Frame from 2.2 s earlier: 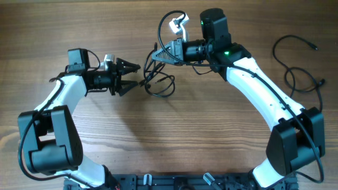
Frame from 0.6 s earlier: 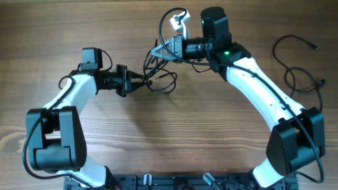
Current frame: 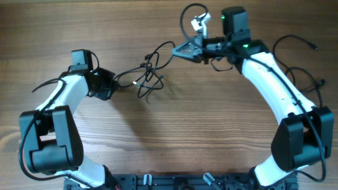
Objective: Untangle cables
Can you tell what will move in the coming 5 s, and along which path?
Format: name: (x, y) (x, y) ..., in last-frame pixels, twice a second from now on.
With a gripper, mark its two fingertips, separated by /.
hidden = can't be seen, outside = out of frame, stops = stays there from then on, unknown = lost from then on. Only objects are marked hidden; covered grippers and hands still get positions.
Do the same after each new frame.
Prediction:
coiled black cable: (153, 69) (187, 73) (189, 80) (176, 84) (176, 85) (173, 87) (171, 89) (164, 89) (152, 91) (149, 93) (154, 95)
short black USB cable: (140, 77) (143, 77) (143, 75) (142, 82) (143, 83) (144, 84) (146, 84) (140, 84) (129, 81) (127, 81) (126, 82)
robot's left gripper: (118, 86)/(118, 86) (95, 90)/(95, 90) (94, 92)/(95, 89) (102, 88)/(112, 69) (106, 79)/(116, 61) (137, 79)/(148, 67) (158, 78)/(166, 69) (163, 75)/(163, 75) (137, 57)/(137, 57) (139, 58)/(140, 58) (145, 62)/(145, 62)
robot's right gripper: (174, 52)/(174, 52) (221, 69)/(221, 69) (220, 78)/(220, 78) (204, 78)/(204, 78) (204, 78)/(204, 78) (189, 81)/(189, 81) (188, 81)/(188, 81) (188, 82)/(188, 82) (190, 85)/(197, 85) (153, 102)/(162, 98) (147, 96)/(160, 93)

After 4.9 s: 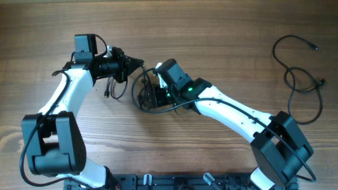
coiled black cable: (149, 95) (174, 93) (194, 90) (192, 85) (190, 80) (189, 80) (189, 75) (211, 51) (253, 60) (258, 67) (259, 69)
short black USB cable: (128, 82) (117, 80) (109, 80) (111, 84) (113, 88) (116, 87) stops
robot's left gripper: (143, 62)/(143, 62) (139, 60)/(139, 60) (111, 59)/(111, 59) (134, 81)/(142, 59) (135, 64)/(143, 52) (92, 99)/(106, 86) (87, 110)/(108, 93) stops
robot's right gripper: (146, 98)/(159, 95) (170, 98)/(170, 98) (208, 87)/(209, 87) (204, 81)/(204, 81) (200, 77)/(201, 77) (187, 72)/(205, 74) (188, 80)/(189, 80) (220, 50)/(220, 50) (256, 61)/(263, 64) (220, 54)/(241, 58) (136, 86)/(152, 74)

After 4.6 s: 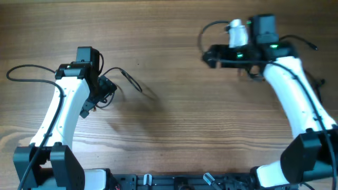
short black USB cable: (116, 87) (116, 87) (141, 81) (183, 72) (191, 70) (190, 71) (191, 73) (183, 73) (169, 72) (179, 81) (189, 89)
robot's right gripper: (202, 58)/(223, 58) (127, 93)/(141, 80) (176, 69)/(177, 69) (181, 71)/(191, 70) (177, 83)/(199, 85) (188, 85)/(212, 88) (179, 65)/(203, 68) (176, 65)/(197, 72) (186, 69)/(187, 70) (183, 68)/(198, 69) (175, 66)/(192, 64)

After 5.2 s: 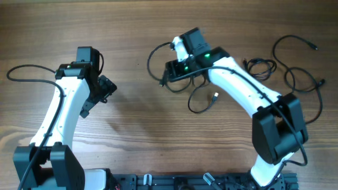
short black USB cable: (193, 92) (191, 93) (192, 91) (192, 91) (191, 92) (202, 68) (259, 67) (263, 75) (270, 92) stops
robot's right gripper: (164, 74)/(180, 69) (157, 82)/(170, 82) (167, 90)/(174, 89) (162, 82)/(171, 81) (162, 85)/(163, 85) (202, 46)/(202, 46) (277, 53)/(278, 53) (268, 56)/(295, 63) (261, 54)/(287, 61) stops

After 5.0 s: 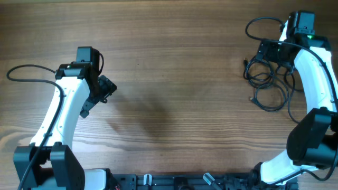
robot's right gripper: (260, 54)/(286, 61) (260, 54)/(286, 61) (274, 40)/(303, 48) (286, 44)/(325, 50) (274, 82)/(313, 84) (282, 116)/(324, 114) (272, 124)/(309, 123) (267, 99)/(311, 92) (240, 99)/(268, 95) stops

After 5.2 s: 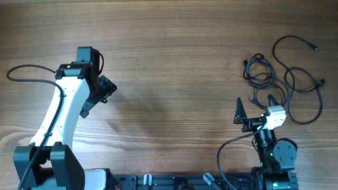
robot's left gripper: (87, 111)/(108, 93) (74, 105)/(94, 83) (61, 122)/(81, 100) (79, 142)/(97, 121) (63, 114)/(79, 103) (68, 93)/(87, 96) (87, 103)/(112, 98) (90, 101)/(117, 101) (84, 102)/(112, 100) stops

